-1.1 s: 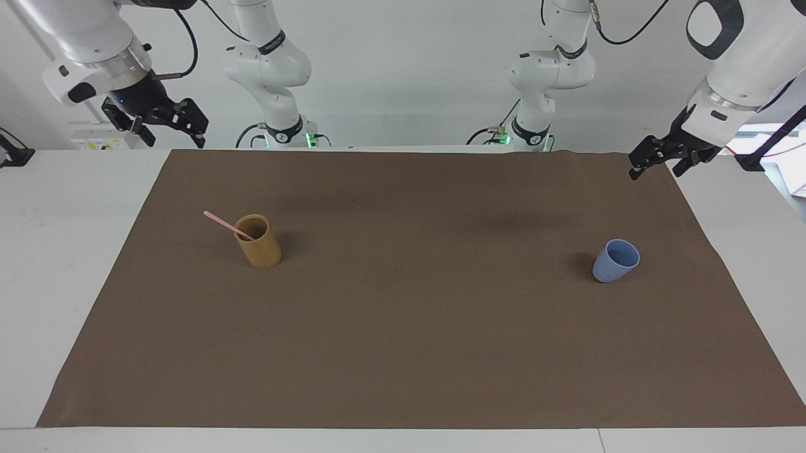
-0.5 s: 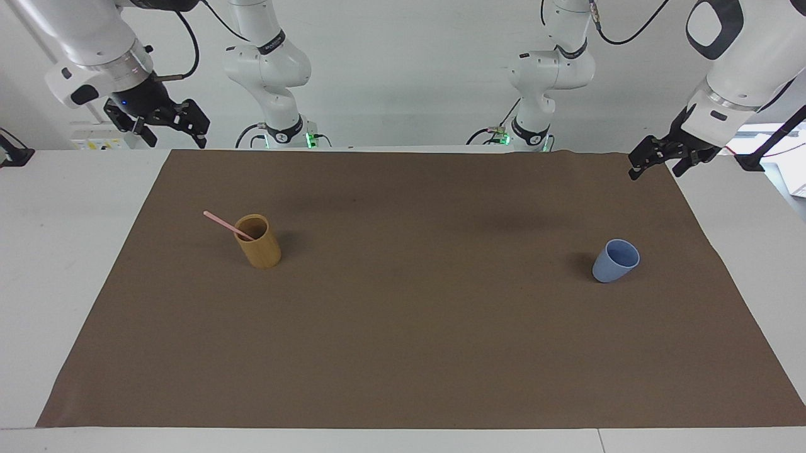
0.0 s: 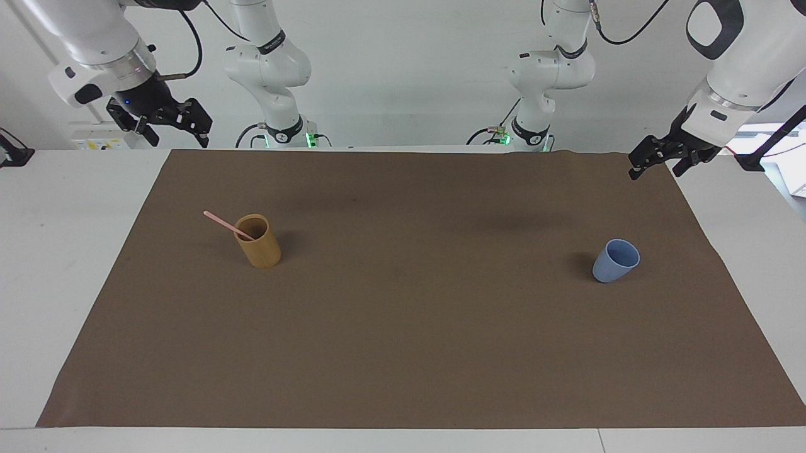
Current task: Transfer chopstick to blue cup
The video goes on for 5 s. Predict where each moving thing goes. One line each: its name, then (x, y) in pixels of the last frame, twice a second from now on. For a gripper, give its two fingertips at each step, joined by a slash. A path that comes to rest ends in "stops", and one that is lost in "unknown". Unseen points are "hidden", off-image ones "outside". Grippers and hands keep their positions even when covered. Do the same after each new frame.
blue cup: (616, 260) (616, 260) (616, 260) (615, 262) (542, 256) (460, 241) stops
robot's left gripper: (636, 176)/(677, 172) (626, 205)/(664, 201) (629, 258)/(661, 251) (625, 261)/(634, 259) (527, 255)/(528, 255) (470, 240)/(472, 240) (464, 241)/(486, 237) (548, 216)/(586, 208) (646, 178)/(689, 175) (641, 182)/(683, 178) (640, 182)/(682, 178)
robot's right gripper: (158, 143)/(205, 145) (158, 143)/(205, 144) (159, 143)/(205, 144) (159, 143)/(205, 144) (159, 143)/(205, 144) (159, 143)/(205, 144) (159, 143)/(205, 143) (186, 210)/(226, 201) (203, 233)/(234, 217) (218, 233)/(241, 221) (227, 230)/(238, 224)

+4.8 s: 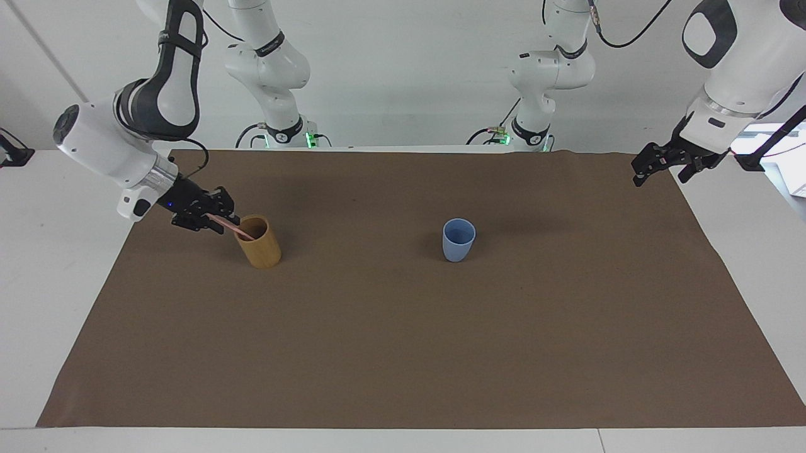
pink chopstick: (236, 230) (236, 229) (234, 218) (240, 156) (365, 152) (440, 186) (454, 201) (448, 217) stops
robot's right gripper: (224, 231)/(239, 223) (230, 229)/(236, 226) (232, 221)/(235, 219) (217, 145)/(221, 143) (352, 140)/(356, 138) (447, 178)/(450, 178) (450, 191)/(454, 191) (435, 192)/(464, 191) (314, 191)/(357, 196) (146, 137)/(193, 140) (158, 135)/(206, 135)

